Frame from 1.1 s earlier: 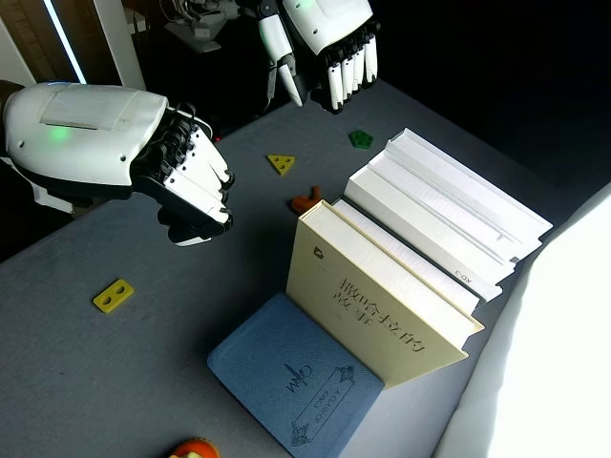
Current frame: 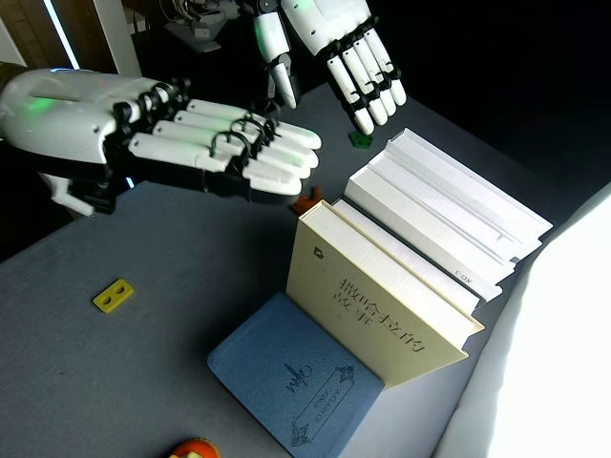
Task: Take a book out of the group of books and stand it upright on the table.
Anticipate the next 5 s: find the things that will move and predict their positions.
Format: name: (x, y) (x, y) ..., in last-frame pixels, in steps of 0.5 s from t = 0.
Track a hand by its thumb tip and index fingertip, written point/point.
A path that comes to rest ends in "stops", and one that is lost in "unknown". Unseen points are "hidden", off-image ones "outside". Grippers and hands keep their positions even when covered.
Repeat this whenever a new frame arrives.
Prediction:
black hardcover book: (386, 281) (386, 281) (386, 281) (385, 279) (373, 270) (349, 252) (329, 236) (316, 224) (309, 230) (302, 242) (298, 245)
left robot hand: (199, 164)/(316, 143) (260, 165)/(364, 154) (297, 184)/(391, 193) (287, 179)/(381, 190) (263, 159)/(352, 173) (231, 140)/(317, 155) (210, 134)/(290, 150) (205, 138)/(276, 156) (200, 158)/(262, 181) (187, 158)/(245, 183) (176, 127)/(244, 147)

